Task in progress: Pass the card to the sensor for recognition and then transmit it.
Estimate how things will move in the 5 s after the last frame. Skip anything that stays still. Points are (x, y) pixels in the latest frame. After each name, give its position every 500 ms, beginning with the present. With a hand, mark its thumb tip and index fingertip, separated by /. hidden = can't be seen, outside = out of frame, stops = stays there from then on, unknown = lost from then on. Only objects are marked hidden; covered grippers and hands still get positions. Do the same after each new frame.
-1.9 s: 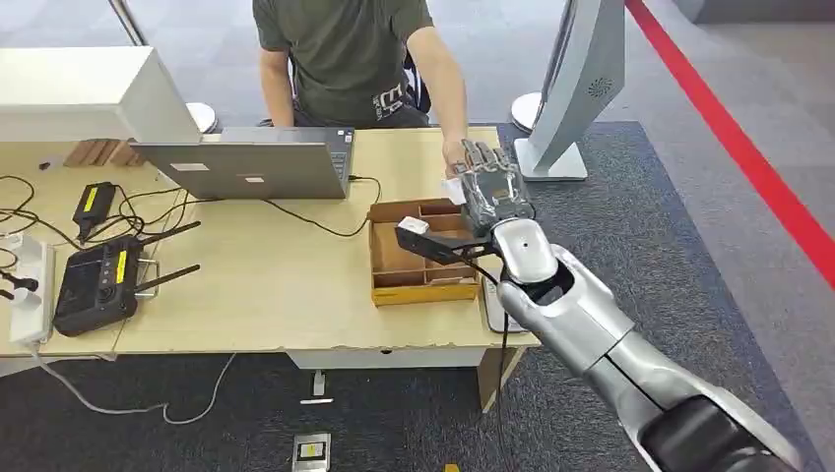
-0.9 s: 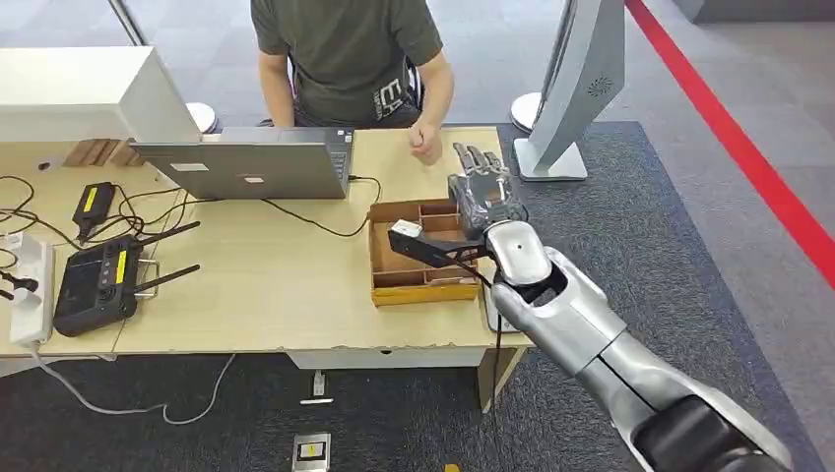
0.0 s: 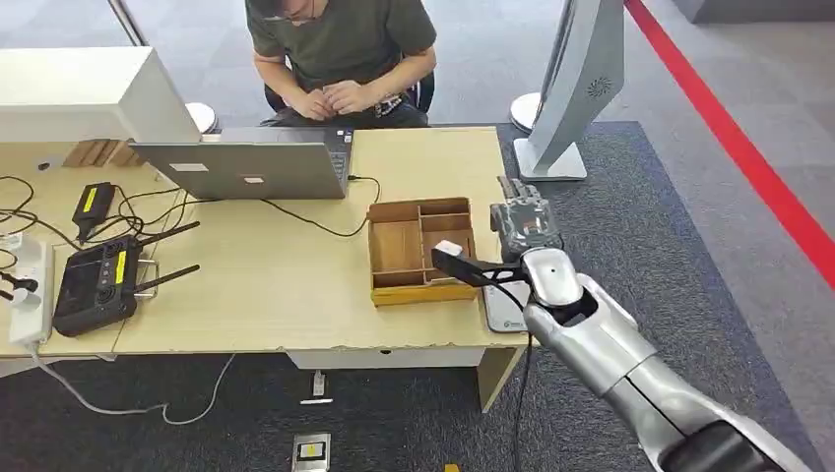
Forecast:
right robot hand: (498, 224)/(494, 206) (489, 237)/(486, 219) (483, 244)/(481, 226) (487, 248)/(484, 229) (492, 253)/(488, 234) (510, 260)/(508, 242) (531, 273)/(528, 255) (553, 280)/(549, 261) (553, 235)/(550, 215) (532, 166)/(534, 145) (497, 161)/(503, 139)
human hand on the left: (325, 95)/(331, 108) (318, 86)/(325, 99) (315, 82)/(322, 95) (328, 90)/(337, 105) (331, 89)/(344, 103) (340, 82)/(357, 96) (342, 80)/(361, 96) (341, 82)/(359, 99) (341, 84)/(357, 101) (337, 96)/(348, 112) (332, 117)/(334, 131)
human hand on the right: (326, 89)/(325, 103) (322, 81)/(318, 91) (318, 74)/(312, 84) (327, 82)/(324, 96) (321, 81)/(322, 99) (326, 71)/(327, 91) (332, 70)/(330, 90) (331, 73)/(329, 93) (333, 75)/(331, 96) (351, 92)/(354, 111) (401, 123)/(423, 139)

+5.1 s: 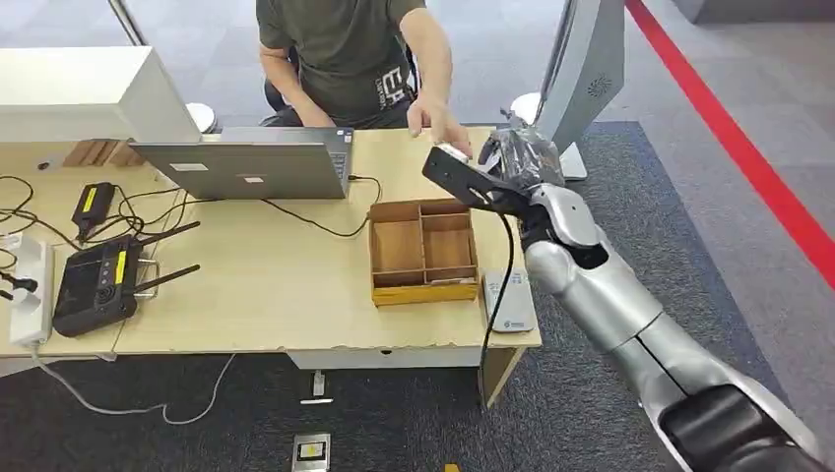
white ID card: (493, 166) (493, 171) (489, 179) (453, 137) (430, 138) (407, 138) (403, 141) stops
right robot hand: (488, 160)/(494, 137) (491, 164)/(496, 142) (493, 173)/(498, 153) (536, 186)/(528, 134) (523, 222)/(533, 162) (509, 258)/(538, 189) (503, 292)/(532, 209) (481, 306)/(509, 221) (452, 313)/(475, 228) (433, 314)/(445, 233) (457, 296)/(438, 228)
human hand on the left: (330, 123)/(330, 136) (327, 124)/(327, 137) (327, 124)/(327, 137) (330, 124)/(330, 136) (337, 121)/(334, 134) (343, 119)/(338, 132) (347, 116)/(344, 129) (342, 120)/(339, 132) (319, 122)/(314, 135) (298, 123)/(291, 137) (298, 125)/(291, 140)
human hand on the right: (415, 132)/(441, 146) (455, 155)/(475, 173) (468, 156)/(485, 172) (458, 133)/(442, 137) (428, 129)/(423, 135) (397, 126)/(403, 132) (385, 136)/(395, 150) (379, 139)/(398, 150) (378, 140)/(399, 153) stops

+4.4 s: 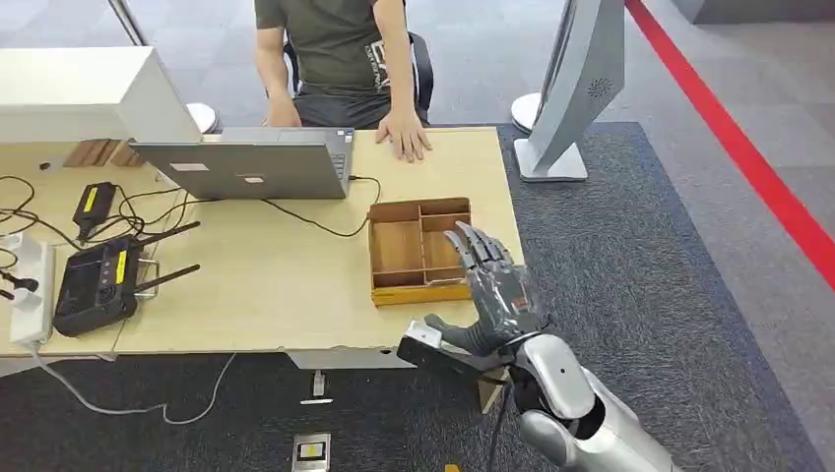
right robot hand: (428, 318)/(446, 233) (452, 300)/(440, 229) (457, 307)/(440, 241) (456, 308)/(448, 238) (456, 309)/(455, 237) (456, 315)/(456, 246) (444, 318)/(441, 250) (430, 318)/(424, 251) stops
human hand on the left: (298, 123)/(291, 137) (298, 125)/(291, 139) (291, 127)/(285, 141) (291, 129)/(285, 142) (296, 128)/(291, 141) (291, 127)/(287, 139) (275, 129)/(268, 141) (272, 128)/(263, 140) (258, 128)/(241, 137) (236, 129)/(211, 134) (231, 129)/(206, 136)

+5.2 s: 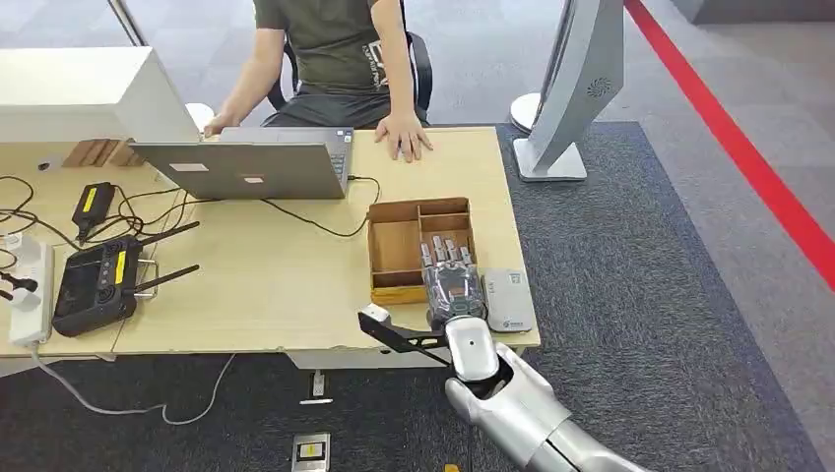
right robot hand: (432, 312)/(424, 245) (435, 307)/(427, 245) (436, 303)/(429, 244) (437, 301)/(429, 245) (437, 301)/(429, 248) (445, 300)/(437, 249) (451, 299)/(443, 251) (447, 295)/(438, 253) (445, 291)/(438, 262) (444, 285)/(439, 263) (447, 264)/(443, 242)

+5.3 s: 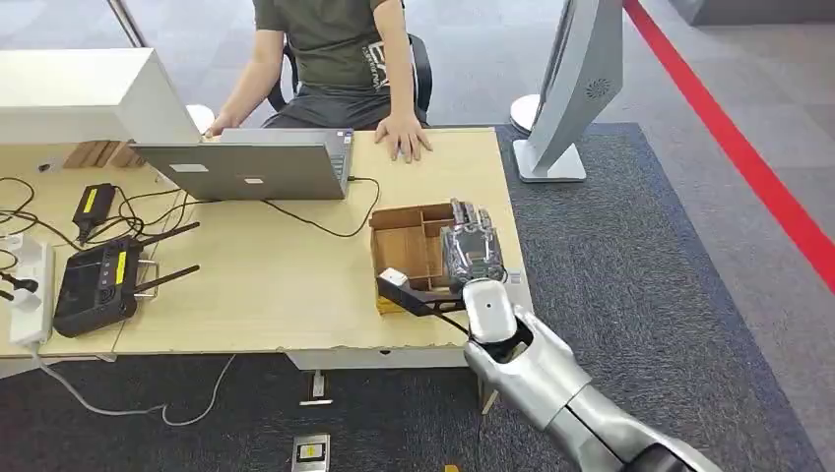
brown card: hidden hidden hidden hidden hidden hidden (394, 133) (406, 143) (408, 146) stops
right robot hand: (449, 252)/(445, 229) (451, 233)/(447, 209) (419, 226)/(414, 202) (383, 208)/(376, 185) (373, 209)/(367, 184) (369, 218)/(367, 167) (373, 221)/(383, 149) (417, 211)/(446, 147) (547, 219)/(582, 155) (676, 227)/(719, 162) (744, 322)/(797, 269)
human hand on the left: (231, 129)/(206, 136) (231, 129)/(206, 136) (231, 129)/(206, 136) (232, 129)/(207, 136) (231, 129)/(207, 136) (230, 130)/(205, 136) (230, 130)/(205, 137) (236, 128)/(213, 136) (269, 115)/(252, 128) (301, 103)/(291, 121) (309, 113)/(296, 134)
human hand on the right: (376, 140)/(394, 158) (376, 140)/(394, 158) (380, 140)/(398, 156) (376, 141)/(390, 160) (377, 167)/(390, 183) (382, 151)/(393, 164) (392, 125)/(401, 138) (406, 134)/(414, 143) stops

